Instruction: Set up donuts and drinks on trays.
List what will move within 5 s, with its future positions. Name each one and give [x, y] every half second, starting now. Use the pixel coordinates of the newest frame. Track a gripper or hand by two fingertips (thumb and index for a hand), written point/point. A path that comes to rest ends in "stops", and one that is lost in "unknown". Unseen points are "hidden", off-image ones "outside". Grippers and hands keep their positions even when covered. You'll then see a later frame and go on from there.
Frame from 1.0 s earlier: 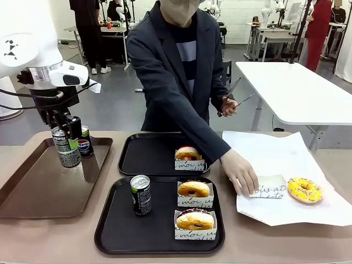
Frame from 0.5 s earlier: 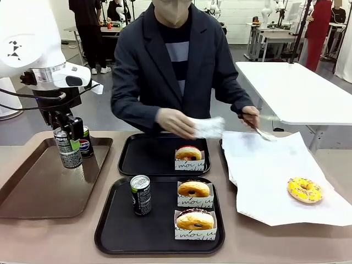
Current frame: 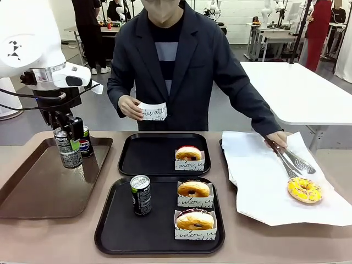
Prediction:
black Pepsi can: [68, 148] [69, 148] [74, 146] [84, 141] [81, 142] [74, 145] [75, 148] [108, 151] [140, 149] [144, 146] [144, 147]
white printed paper box: [152, 112] [153, 110] [159, 105] [165, 99] [172, 112] [180, 131] [186, 145] stops
yellow sprinkled donut: [305, 190] [298, 180] [241, 135] [169, 84] [173, 102] [181, 124] [187, 141] stops
metal tongs: [289, 158] [287, 157] [247, 125] [197, 85] [207, 80] [221, 75] [230, 71] [217, 73] [207, 72] [206, 74] [213, 79]
hand on the left: [141, 103]/[142, 112] [142, 101]/[144, 110] [148, 97]/[151, 105] [154, 91]/[158, 98] [160, 105]/[164, 112] [168, 123]/[171, 131] [175, 137]/[178, 146] outside outside outside outside
hand on the right: [269, 146]/[286, 147] [269, 146]/[285, 149] [241, 117]/[250, 123] [205, 80]/[204, 88] [210, 79]/[211, 86] [218, 80]/[223, 85] [221, 82]/[229, 85] [207, 85]/[212, 89] [198, 84]/[203, 88] [198, 85]/[203, 91] [205, 89]/[210, 96]
robot's left gripper: [75, 148]/[63, 140] [75, 148]/[63, 140] [81, 146]/[70, 139] [91, 140]/[80, 133] [114, 140]/[103, 134] [115, 147]/[105, 141] [71, 146]/[63, 138] [117, 151]/[108, 144] [149, 149]/[139, 143] [152, 147]/[138, 139] [153, 143]/[137, 134]

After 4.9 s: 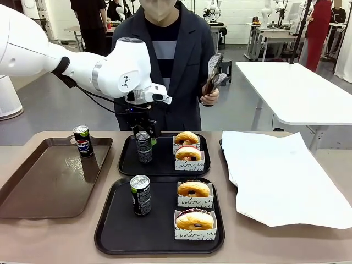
metal tongs: [212, 79] [217, 82] [220, 83] [219, 84] [219, 84] stops
hand on the right: [204, 89]/[209, 95] [208, 91]/[214, 99] [210, 93]/[216, 100] [209, 93]/[216, 101] [209, 92]/[215, 100] [208, 92]/[214, 100] stops
robot's left gripper: [153, 144]/[137, 135] [148, 132]/[130, 124] [120, 133]/[99, 126] [122, 132]/[101, 125] [111, 123]/[88, 121] [64, 104]/[44, 117] [46, 105]/[38, 124] [22, 119]/[19, 140] [19, 124]/[17, 146] stops

